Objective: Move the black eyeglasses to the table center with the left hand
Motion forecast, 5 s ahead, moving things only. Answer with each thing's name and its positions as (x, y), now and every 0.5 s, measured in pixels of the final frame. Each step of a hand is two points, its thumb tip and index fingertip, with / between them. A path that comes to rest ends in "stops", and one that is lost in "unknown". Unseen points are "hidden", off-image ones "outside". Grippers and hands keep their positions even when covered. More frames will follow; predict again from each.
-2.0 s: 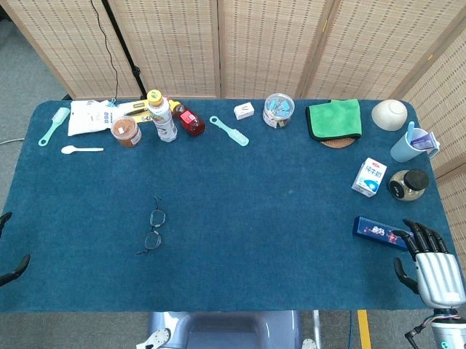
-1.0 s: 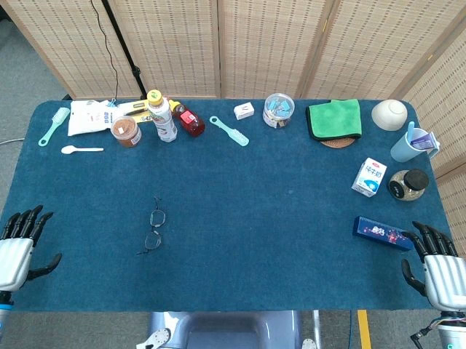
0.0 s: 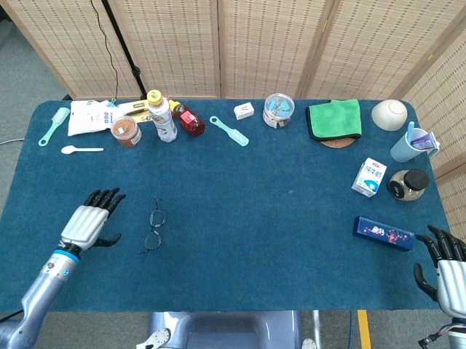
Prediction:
black eyeglasses: (154, 228) (154, 228) (157, 229) (161, 230) (166, 231) (168, 232) (170, 233) (173, 233) (176, 235) stops
left robot hand: (120, 235)/(125, 196) (153, 228)/(159, 190) (172, 232)/(183, 195) (195, 237)/(208, 202) (209, 239)/(224, 203) (218, 238)/(232, 203) (224, 238)/(238, 203) (227, 240)/(241, 205) (229, 236)/(242, 201) (205, 234)/(220, 197) (166, 235)/(183, 200)
right robot hand: (417, 264)/(416, 236) (419, 265)/(419, 236) (423, 265)/(424, 237) (429, 266)/(430, 238) (432, 267)/(434, 239) (436, 268)/(438, 240) (437, 268)/(440, 241) (439, 269)/(442, 241) (440, 270)/(443, 242) (433, 268)/(435, 239) (424, 265)/(425, 236)

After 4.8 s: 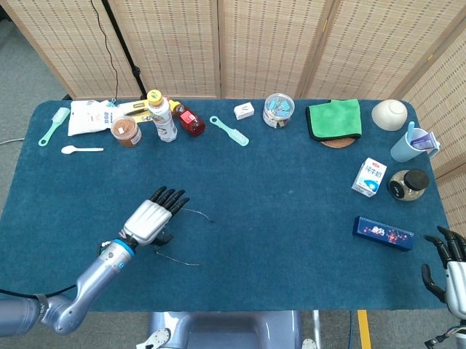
black eyeglasses: (177, 236) (177, 236) (177, 236) (178, 236) (187, 237) (195, 240) (195, 240) (190, 239) (189, 235) (190, 230) (190, 228)
left robot hand: (173, 236)/(189, 199) (156, 234)/(175, 200) (158, 233)/(177, 200) (160, 233)/(181, 201) (169, 236)/(192, 205) (177, 239)/(199, 212) (178, 238)/(194, 214) (173, 234)/(186, 214) (172, 230)/(183, 211) (173, 227)/(184, 208) (175, 231)/(189, 210)
right robot hand: (424, 265)/(425, 236) (424, 265)/(424, 236) (427, 266)/(427, 238) (430, 267)/(431, 239) (433, 268)/(435, 240) (435, 269)/(437, 241) (435, 268)/(437, 240) (434, 268)/(436, 240) (435, 269)/(437, 240) stops

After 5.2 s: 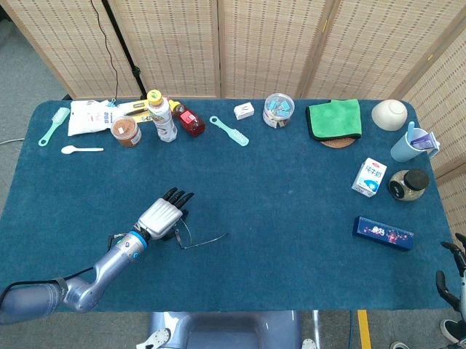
black eyeglasses: (189, 228) (192, 223) (197, 225) (201, 225) (205, 224) (207, 224) (208, 224) (208, 224) (208, 224) (212, 222) (217, 219)
left robot hand: (177, 231)/(187, 212) (178, 228)/(186, 207) (185, 232)/(199, 206) (196, 238)/(214, 206) (213, 240)/(233, 204) (217, 237)/(239, 202) (197, 237)/(225, 206) (188, 237)/(219, 211) (196, 236)/(225, 210) (208, 236)/(236, 211) (222, 236)/(251, 212)
right robot hand: (439, 271)/(441, 243) (440, 272)/(443, 244) (442, 273)/(445, 244) (446, 275)/(449, 247) (447, 276)/(451, 248) (444, 274)/(447, 246) (438, 272)/(441, 244) (440, 272)/(442, 245) (444, 274)/(447, 247) (447, 276)/(451, 247) (451, 276)/(455, 249)

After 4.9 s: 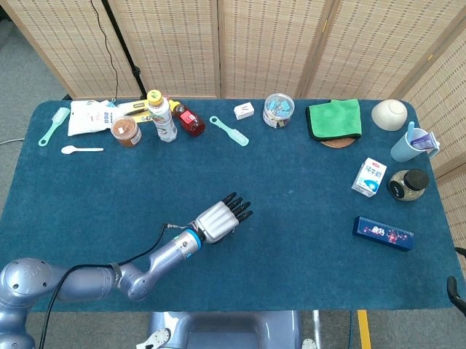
black eyeglasses: (217, 219) (217, 218) (215, 216) (215, 216) (213, 215) (210, 215) (207, 218) (207, 222) stops
left robot hand: (223, 236)/(252, 212) (220, 234)/(248, 212) (216, 232)/(245, 209) (214, 230)/(240, 207) (213, 229)/(237, 207) (215, 228)/(234, 210) (216, 228)/(230, 213) (214, 229)/(238, 206) (205, 230)/(226, 204) (203, 230)/(219, 207) (205, 230)/(218, 210)

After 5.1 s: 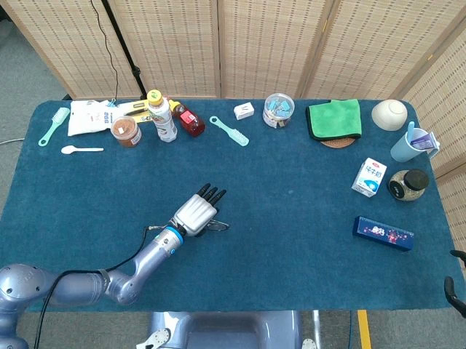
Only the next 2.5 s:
black eyeglasses: (208, 224) (207, 224) (207, 223) (210, 215) stops
left robot hand: (205, 230)/(218, 211) (206, 229)/(216, 211) (205, 228)/(216, 210) (200, 228)/(217, 208) (187, 227)/(207, 206) (178, 221)/(197, 190)

